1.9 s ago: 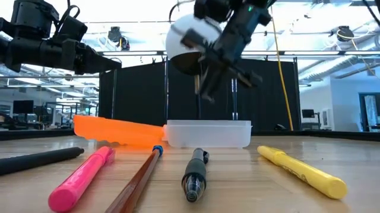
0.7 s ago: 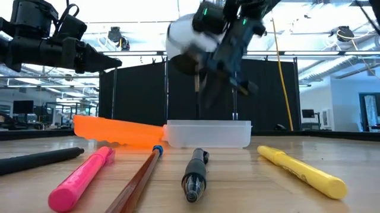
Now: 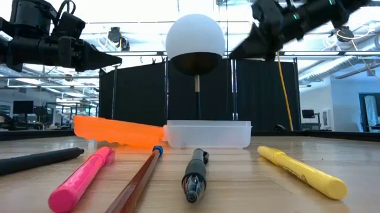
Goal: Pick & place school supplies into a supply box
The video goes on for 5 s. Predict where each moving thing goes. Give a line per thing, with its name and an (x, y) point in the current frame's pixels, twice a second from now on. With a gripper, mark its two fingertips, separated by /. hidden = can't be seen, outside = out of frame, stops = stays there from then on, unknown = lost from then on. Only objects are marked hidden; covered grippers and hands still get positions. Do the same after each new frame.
black pen: (38, 161) (38, 161) (38, 161) (38, 161) (38, 161) (38, 161) (38, 161) (38, 161) (37, 161) (55, 133) (105, 62)
pink highlighter: (82, 179) (82, 179) (82, 179) (82, 179) (82, 179) (82, 179) (82, 179) (82, 179) (82, 179) (83, 176) (87, 168)
brown pen with blue end: (136, 182) (136, 182) (136, 182) (136, 182) (136, 182) (136, 182) (136, 182) (136, 182) (136, 182) (144, 182) (166, 182)
robot's left gripper: (123, 59)/(123, 59) (122, 75)/(122, 74) (120, 82)/(120, 81) (123, 76)/(123, 75) (106, 15)/(106, 15) (10, 58)/(10, 58) (15, 91)/(32, 86) outside/(23, 92) outside outside (42, 86)/(44, 85)
robot's right gripper: (231, 52)/(231, 53) (244, 67)/(244, 67) (264, 62)/(264, 62) (284, 53)/(284, 53) (288, 49)/(288, 49) (288, 47)/(288, 47) (288, 42)/(288, 42) stops

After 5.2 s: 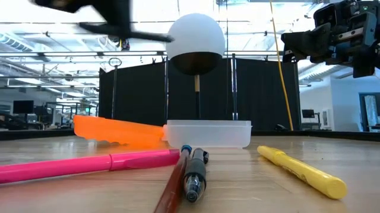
black pen: (125, 33) (192, 79) (192, 120) hidden hidden hidden hidden hidden hidden hidden hidden
robot's left gripper: (124, 40)/(127, 38) (196, 88)/(198, 87) (194, 125)/(196, 124) (190, 130)/(201, 127) (192, 32)/(195, 24) outside (129, 22)/(129, 22) (125, 55)/(124, 55) (126, 58)/(126, 58) (124, 66)/(124, 67) (124, 69)/(124, 69)
robot's right gripper: (287, 42)/(287, 42) (287, 46)/(287, 46) (288, 48)/(288, 48) (288, 49)/(288, 49) (288, 51)/(288, 51) (288, 50)/(288, 50) (288, 51)/(288, 51) (272, 53)/(272, 53) (235, 34)/(235, 34) outside (216, 24)/(217, 25)

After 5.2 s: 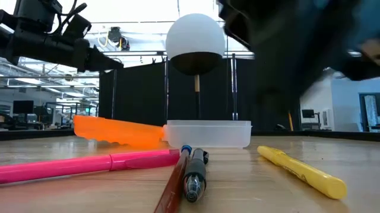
yellow highlighter: (303, 172) (303, 172) (302, 165) (301, 160) (299, 160) (299, 160) (300, 159) (305, 158) (301, 159) (298, 161) (310, 159)
robot's left gripper: (125, 65)/(125, 65) (126, 55)/(126, 55) (126, 55)/(126, 54) (126, 55)/(126, 54) (127, 54)/(127, 54) (127, 55)/(126, 55) (126, 60)/(126, 60) stops
robot's right gripper: (260, 73)/(273, 81) (278, 120)/(318, 130) (317, 207)/outside outside outside (311, 86)/(312, 93) (325, 112)/(322, 118) (351, 163)/(343, 163) (367, 204)/(364, 202) outside outside

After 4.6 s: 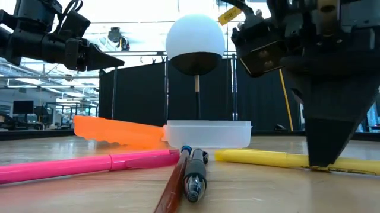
yellow highlighter: (300, 161) (313, 159) (330, 157) (286, 107) (228, 85) hidden hidden hidden hidden hidden hidden
robot's right gripper: outside outside outside (305, 117)/(307, 118) (206, 54)/(207, 55) (203, 117)/(205, 117) (203, 127)/(211, 130) (197, 92)/(208, 100) (209, 20)/(210, 21) (263, 27)/(263, 27) (288, 43)/(288, 43)

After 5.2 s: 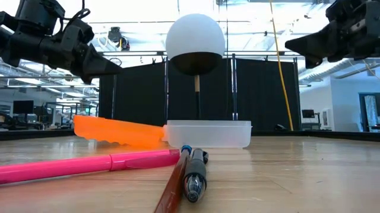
pink highlighter: (88, 165) (88, 165) (88, 165) (88, 165) (88, 165) (88, 164) (87, 162) (87, 161) (101, 73) (175, 27) (199, 92)
robot's left gripper: (124, 70)/(124, 69) (120, 54)/(120, 54) (115, 30)/(115, 30) (69, 79)/(69, 79) (53, 119)/(55, 112) (71, 169)/(67, 177) (67, 195)/(65, 212) outside (70, 57)/(69, 55) (191, 21)/(194, 19) (202, 107)/(204, 106)
robot's right gripper: (290, 43)/(290, 43) (290, 40)/(290, 40) (290, 38)/(290, 38) (290, 39)/(290, 39) (290, 39)/(290, 39) (290, 41)/(290, 41) (290, 43)/(290, 43) (291, 49)/(291, 49) (291, 52)/(291, 52) (292, 55)/(292, 55) (296, 75)/(296, 75)

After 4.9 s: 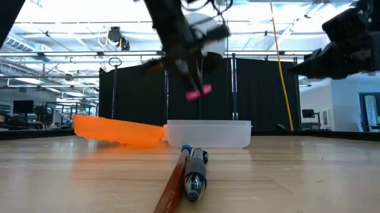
robot's left gripper: (202, 93)/(204, 92) (193, 126)/(195, 126) (189, 129)/(203, 123) (198, 3)/outside outside (114, 12)/(114, 12) (100, 51)/(100, 51) (103, 55)/(103, 55) (103, 60)/(102, 60) (101, 67)/(101, 67) (102, 66)/(101, 65)
robot's right gripper: (294, 69)/(294, 69) (297, 76)/(297, 76) (296, 76)/(296, 76) (295, 72)/(295, 72) (295, 67)/(295, 67) (298, 61)/(298, 61) (298, 60)/(298, 60) (287, 61)/(287, 61) (258, 2)/(258, 2) outside (136, 33)/(137, 34)

